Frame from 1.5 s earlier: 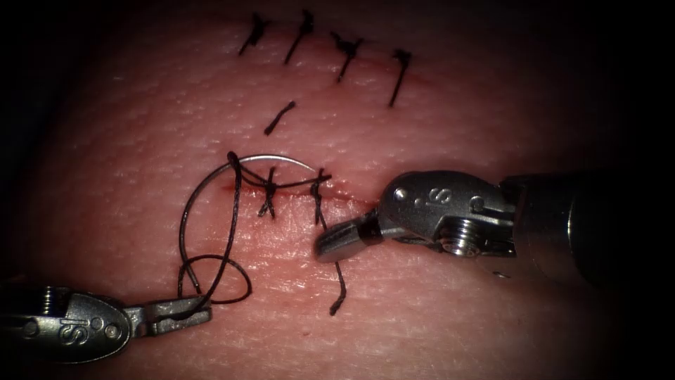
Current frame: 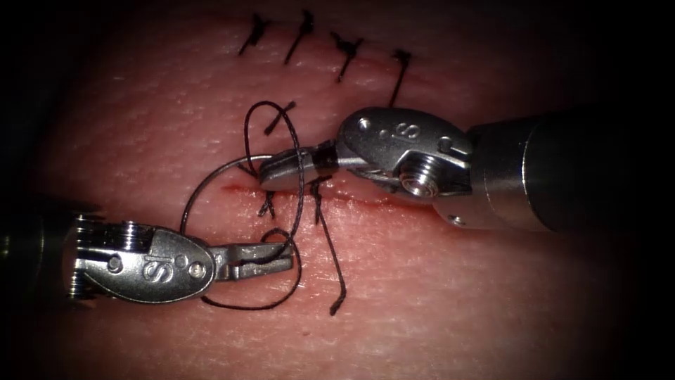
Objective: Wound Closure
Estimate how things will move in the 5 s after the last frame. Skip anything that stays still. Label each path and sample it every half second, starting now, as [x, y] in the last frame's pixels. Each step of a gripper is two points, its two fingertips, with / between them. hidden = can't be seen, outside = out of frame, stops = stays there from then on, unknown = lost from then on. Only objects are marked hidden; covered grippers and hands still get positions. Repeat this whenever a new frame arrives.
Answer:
curved suture needle: [218, 194] [218, 194] [218, 194] [218, 194] [218, 194] [218, 194] [218, 194] [218, 194] [217, 193] [212, 198] [196, 217]
black suture thread: [280, 214] [283, 208] [287, 206] [291, 209] [285, 218] [278, 228] [276, 230] [273, 232] [257, 255] [248, 289] [266, 286]
left gripper: [292, 248]/[293, 264] [298, 233]/[299, 248] [290, 199]/[291, 214] [273, 164]/[273, 180] [249, 158]/[248, 174] [224, 152]/[223, 167] [218, 154]/[217, 169] [211, 161]/[210, 175] [174, 238]/[172, 252] [132, 334]/[132, 347] outside
right gripper: [259, 173]/[264, 186] [238, 180]/[243, 193] [247, 198]/[255, 208] [285, 226]/[299, 237] [295, 260]/[331, 284] [305, 294]/[363, 330] [302, 303]/[360, 337] [306, 311]/[351, 338] [318, 309]/[329, 318] [319, 270]/[329, 279] [326, 202]/[334, 211]

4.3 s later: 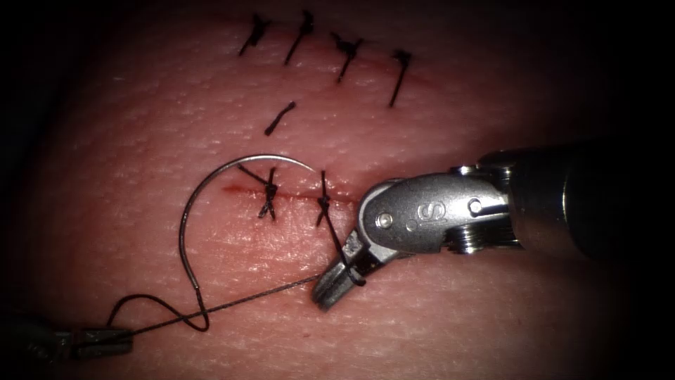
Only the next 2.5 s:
curved suture needle: [216, 192] [205, 208] [183, 230] [169, 251] [164, 267] [160, 281]
black suture thread: [238, 288] [264, 291] [269, 278] [274, 268] [279, 264] [284, 261]
right gripper: [314, 300]/[325, 308] [327, 225]/[334, 234] [326, 167]/[332, 177] [323, 131]/[329, 142] [319, 130]/[322, 140] [315, 129]/[317, 139]

